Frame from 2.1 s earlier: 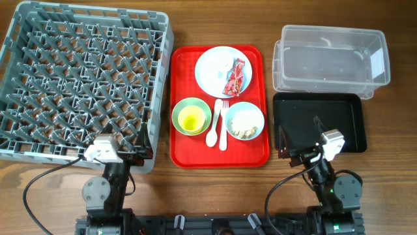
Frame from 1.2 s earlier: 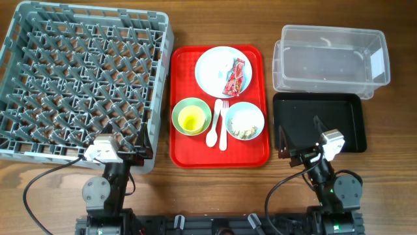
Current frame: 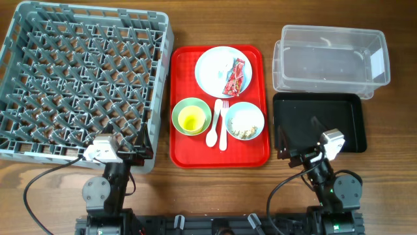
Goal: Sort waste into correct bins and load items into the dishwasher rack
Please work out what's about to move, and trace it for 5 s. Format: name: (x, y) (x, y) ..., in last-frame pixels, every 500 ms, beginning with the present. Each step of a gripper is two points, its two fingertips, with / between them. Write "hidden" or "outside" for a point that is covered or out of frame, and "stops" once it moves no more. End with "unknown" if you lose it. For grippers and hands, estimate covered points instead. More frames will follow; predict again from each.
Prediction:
red wrapper: (235, 78) (235, 78) (235, 78) (235, 78) (235, 78) (235, 78) (235, 78) (234, 79) (233, 82) (235, 74) (269, 69)
robot's left gripper: (112, 124)/(144, 124) (114, 132)/(145, 128) (112, 130)/(144, 120) (114, 133)/(145, 124) stops
robot's right gripper: (280, 127)/(311, 118) (279, 120)/(309, 114) (272, 97)/(303, 95) (264, 59)/(299, 54) (228, 42)/(259, 33) (220, 72)/(249, 71) (218, 77)/(246, 79) (224, 82)/(242, 83) (234, 86)/(235, 86) (239, 74)/(240, 74) (314, 33)/(315, 33)

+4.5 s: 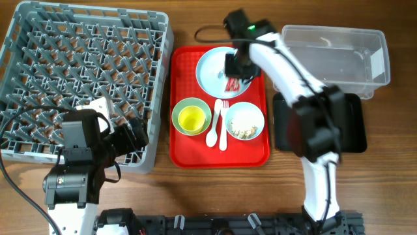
red wrapper: (235, 74) (269, 69) (302, 64) hidden (309, 63) (310, 63) hidden (310, 63) stops
crumpled white tissue: (225, 65) (225, 65) (225, 65) (225, 65) (225, 65) (225, 67) (248, 50) (296, 41) (299, 57) (290, 67) (289, 67)
robot's right gripper: (239, 74)/(240, 74) (314, 33)/(315, 33) (313, 34)/(330, 45) (225, 36)/(255, 34) (213, 61)/(241, 62) (224, 70)/(231, 70) (244, 57)/(244, 57) (309, 30)/(310, 30) (301, 49)/(316, 55) (301, 48)/(324, 55) (301, 79)/(328, 87)

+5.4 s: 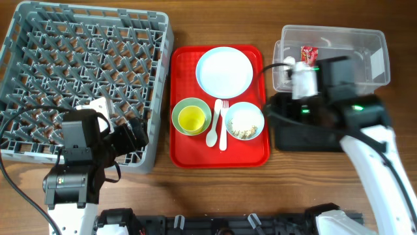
small light blue bowl: (244, 121) (244, 121) (244, 121) (247, 127) (255, 119) (280, 104) (289, 106) (287, 103) (304, 101) (320, 94) (321, 91)
rice and food scraps: (244, 125) (244, 125) (244, 126) (247, 131) (255, 124) (282, 109) (295, 115) (295, 119) (298, 119) (301, 118) (302, 118)
robot's right gripper: (259, 111)/(285, 108) (217, 130)/(234, 124) (222, 132)/(229, 130) (229, 131)/(230, 131) (235, 116)/(236, 116) (269, 94)/(269, 94) (285, 100)/(285, 100) (291, 93)/(291, 93) (312, 88)/(312, 89) (330, 83)/(330, 83) (333, 79)/(333, 79)

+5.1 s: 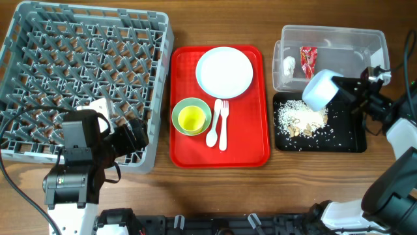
small light blue bowl: (321, 90) (299, 68) (296, 40) (307, 20) (322, 0) (325, 0) (327, 0) (327, 12) (284, 35) (237, 63) (224, 74)
robot's right gripper: (331, 79)/(331, 79) (302, 60)/(301, 60) (303, 35)/(303, 35) (312, 14)/(312, 14) outside outside outside (323, 6)/(323, 6) (273, 45)/(273, 45) (221, 62)/(221, 62) (208, 84)/(213, 82)

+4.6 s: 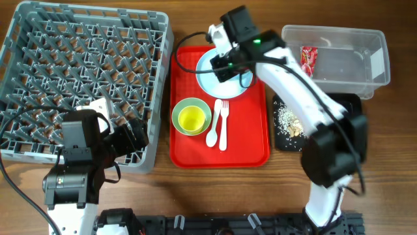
yellow cup: (191, 119) (191, 119) (191, 119) (191, 119) (191, 119) (191, 119) (191, 119) (196, 118) (206, 103) (194, 104) (188, 106)
robot's left gripper: (114, 134)/(145, 124) (114, 134)/(145, 124) (114, 134)/(145, 124) (114, 134)/(145, 124) (114, 134)/(145, 124) (114, 135)/(145, 124) (114, 135)/(145, 124) (114, 135)/(145, 124) (129, 124)/(158, 118) (175, 102)/(184, 110) (184, 107)/(182, 121)
robot's right gripper: (218, 70)/(218, 70) (204, 89)/(214, 84) (216, 74)/(246, 67) (227, 87)/(260, 86) (213, 110)/(243, 103) (194, 110)/(214, 106) (201, 118)/(208, 117) (204, 121)/(204, 121) (227, 90)/(227, 90) (206, 100)/(206, 100) (201, 101)/(201, 101)

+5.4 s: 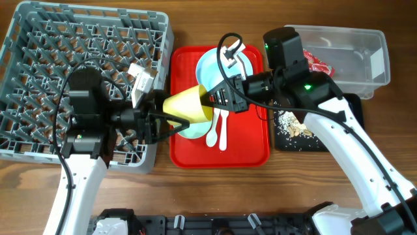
yellow cup: (188, 106) (188, 104) (189, 97) (145, 102) (109, 108) (104, 115) (99, 122) (94, 123) stops
robot's left gripper: (190, 107)/(187, 124) (190, 109)/(188, 118) (188, 100)/(189, 108) (156, 99)/(168, 98) (91, 130)/(108, 119) (85, 135)/(101, 124) (81, 141)/(109, 120) (119, 104)/(150, 93) (178, 109)/(207, 110) (199, 124)/(217, 129) (206, 125)/(206, 125)
robot's right gripper: (201, 101)/(201, 101) (200, 102)/(200, 102) (202, 104)/(204, 103) (227, 93)/(239, 94) (260, 105)/(278, 105) (264, 105)/(283, 105) (264, 105)/(283, 105) (263, 106)/(285, 106) (277, 107)/(302, 113) (284, 107)/(310, 115) (285, 107)/(311, 116)

